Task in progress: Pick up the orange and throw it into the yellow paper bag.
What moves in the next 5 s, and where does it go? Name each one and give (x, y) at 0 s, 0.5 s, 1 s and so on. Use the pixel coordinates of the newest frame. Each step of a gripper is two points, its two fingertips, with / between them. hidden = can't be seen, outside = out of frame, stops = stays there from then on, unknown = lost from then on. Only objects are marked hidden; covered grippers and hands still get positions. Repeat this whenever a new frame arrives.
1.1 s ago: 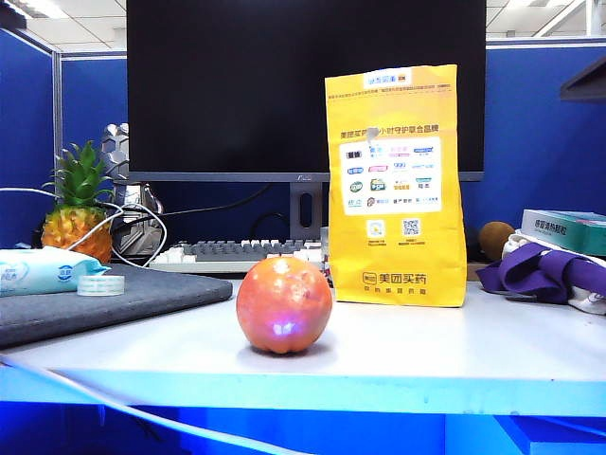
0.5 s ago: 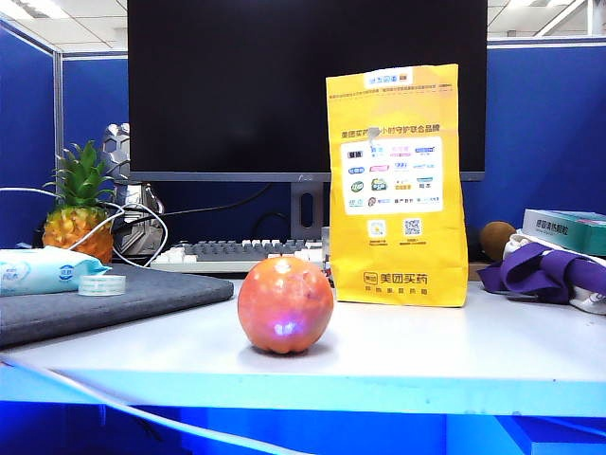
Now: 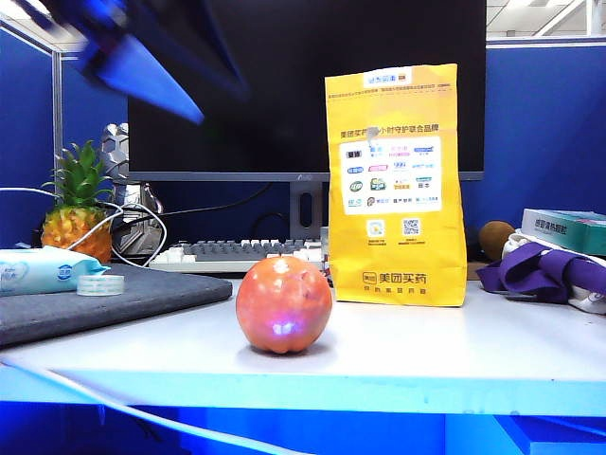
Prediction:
orange: (284, 305) (284, 305) (284, 305) (284, 305) (284, 284) (305, 20) (332, 0) (368, 13) (382, 22) hidden hidden
robot's left gripper: (203, 127)/(248, 108) (234, 189)/(276, 177) (253, 240)/(300, 247) (272, 282)/(320, 295) (277, 287)/(307, 300) outside outside (356, 13)/outside (371, 23)/(395, 6) outside outside
robot's right gripper: outside (502, 68)/(561, 145) (420, 164)/(475, 241) (400, 142)/(450, 224) (397, 133)/(446, 212) outside/(414, 65) outside outside outside outside outside

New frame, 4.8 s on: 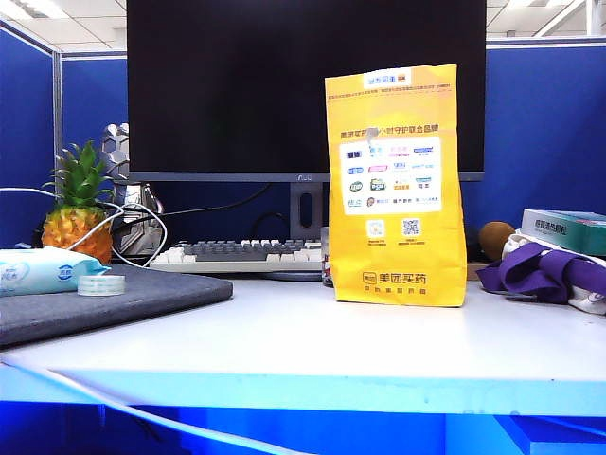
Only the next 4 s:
robot's right gripper: outside outside outside (520, 41)/(588, 57) (519, 31)/(587, 51) (523, 92)/(591, 107) (552, 59)/outside outside outside

